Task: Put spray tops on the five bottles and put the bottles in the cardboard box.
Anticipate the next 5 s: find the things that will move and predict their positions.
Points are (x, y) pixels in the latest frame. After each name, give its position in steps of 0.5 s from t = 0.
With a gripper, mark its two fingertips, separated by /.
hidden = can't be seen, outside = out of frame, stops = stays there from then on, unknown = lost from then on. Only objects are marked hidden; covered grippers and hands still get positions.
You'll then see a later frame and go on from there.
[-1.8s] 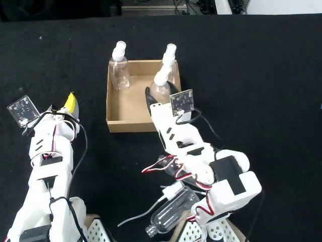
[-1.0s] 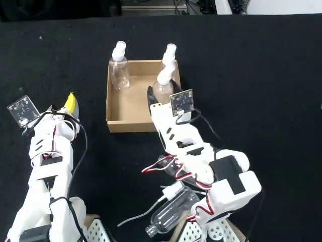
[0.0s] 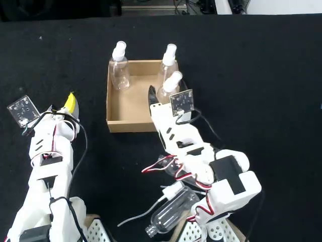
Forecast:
clear plastic bottle: (187, 171) (187, 171) (187, 171) (187, 171) (187, 171) (187, 171) (187, 171) (187, 171) (193, 169) (200, 166) (238, 161)
right gripper: (151, 85)/(181, 79) (151, 82)/(183, 76) (157, 68)/(189, 60) (166, 56)/(203, 49) (195, 79)/(235, 74) (214, 126)/(247, 119) (200, 150)/(224, 139) (186, 174)/(201, 158) (189, 176)/(201, 160) (195, 174)/(207, 157) (231, 167)/(245, 153)

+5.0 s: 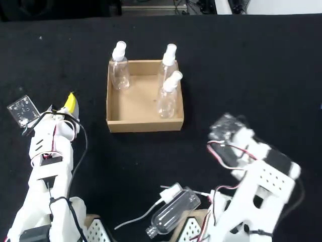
clear plastic bottle: (238, 161) (254, 159) (262, 161) (263, 162) (266, 160) (270, 158) (271, 156) (272, 154) (272, 152) (276, 150) (249, 105)
left gripper: (53, 105)/(72, 93) (53, 105)/(72, 93) (53, 105)/(72, 93) (53, 105)/(72, 93) (59, 105)/(79, 95) (68, 105)/(90, 99) stops
right gripper: (231, 167)/(245, 153) (247, 165)/(262, 152) (253, 163)/(272, 151) (253, 163)/(274, 150) (256, 161)/(277, 150) (258, 157)/(281, 148) (259, 156)/(281, 146) (260, 155)/(280, 144) (261, 154)/(278, 142) (264, 148)/(282, 139) (236, 90)/(263, 86)

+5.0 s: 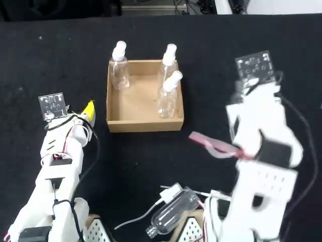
clear plastic bottle: (249, 105) (204, 108) (205, 110) (249, 115) (261, 117) (261, 117) (261, 117) (261, 117) (261, 117) (261, 117) (238, 113)
clear plastic bottle: (174, 212) (174, 212) (174, 212) (174, 213) (174, 213) (176, 215) stops
left gripper: (69, 105)/(92, 100) (71, 112)/(94, 110) (60, 107)/(83, 104) (112, 149)/(129, 159) (147, 163)/(162, 177) (159, 172)/(172, 187) (166, 182)/(176, 197) (165, 188)/(176, 202) (166, 190)/(174, 198) (150, 162)/(158, 169) (146, 125)/(155, 132)
right gripper: (236, 90)/(263, 86) (190, 100)/(217, 93) (191, 97)/(218, 94) (239, 96)/(266, 103) (252, 96)/(279, 106) (253, 96)/(279, 107) (253, 96)/(279, 107) (253, 96)/(279, 107) (253, 96)/(279, 107) (253, 96)/(279, 107) (226, 97)/(253, 103)

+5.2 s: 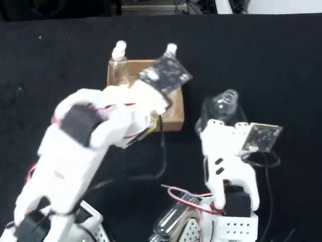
clear plastic bottle: (223, 111) (202, 111) (194, 112) (192, 112) (192, 112) (192, 112) (182, 113) (157, 109) (137, 97) (125, 91) (129, 93)
white spray top with tube: hidden (156, 40) (187, 39) (205, 50) (201, 72) (196, 93) (186, 95) (159, 93) (136, 79) (121, 70) (126, 73)
left gripper: (148, 109)/(158, 117) (150, 47)/(171, 51) (180, 16)/(206, 20) (192, 20)/(220, 26) (178, 33)/(208, 40) (165, 45)/(197, 54) (75, 66)/(106, 64) (43, 102)/(67, 94) (46, 116)/(66, 107) stops
right gripper: (209, 97)/(236, 100) (187, 99)/(214, 99) (180, 100)/(206, 99) (178, 100)/(205, 99) (178, 100)/(205, 99) (178, 100)/(205, 99) (166, 102)/(195, 98) (139, 100)/(168, 92) (118, 89)/(145, 79) (108, 81)/(130, 72) (113, 82)/(135, 74)

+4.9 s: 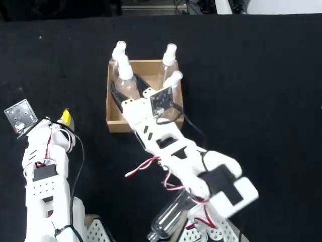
white spray top with tube: (126, 72) (128, 74) (126, 73) (126, 74) (126, 74) (125, 74) (125, 77) (125, 80) stops
right gripper: (112, 82)/(134, 74) (115, 83)/(136, 76) (114, 82)/(134, 75) (115, 83)/(135, 76) (114, 83)/(134, 75) (114, 83)/(133, 75) (113, 84)/(134, 74) (111, 83)/(134, 72) (109, 75)/(134, 63) (106, 60)/(136, 46) (166, 57)/(187, 53)

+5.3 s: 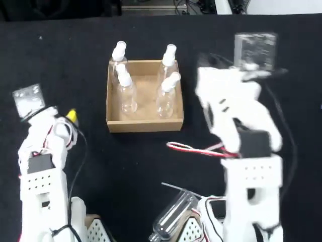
clear plastic bottle: (128, 97) (128, 97) (128, 97) (128, 97) (130, 96) (132, 94) (133, 91) (132, 89) (133, 87) (134, 85) (135, 81)
white spray top with tube: (125, 80) (125, 80) (125, 80) (125, 80) (127, 79) (130, 78) (130, 76) (130, 75) (131, 73) (132, 70) (133, 66)
left gripper: (57, 115)/(74, 109) (88, 105)/(97, 105) (109, 108)/(114, 110) (115, 104)/(120, 106) (119, 104)/(124, 106) (123, 104)/(127, 105) (125, 103)/(129, 105) (126, 103)/(131, 104) (128, 101)/(133, 103) (129, 99)/(134, 101) (131, 95)/(136, 96)
right gripper: (202, 54)/(217, 56) (227, 106)/(233, 107) (226, 108)/(231, 109) stops

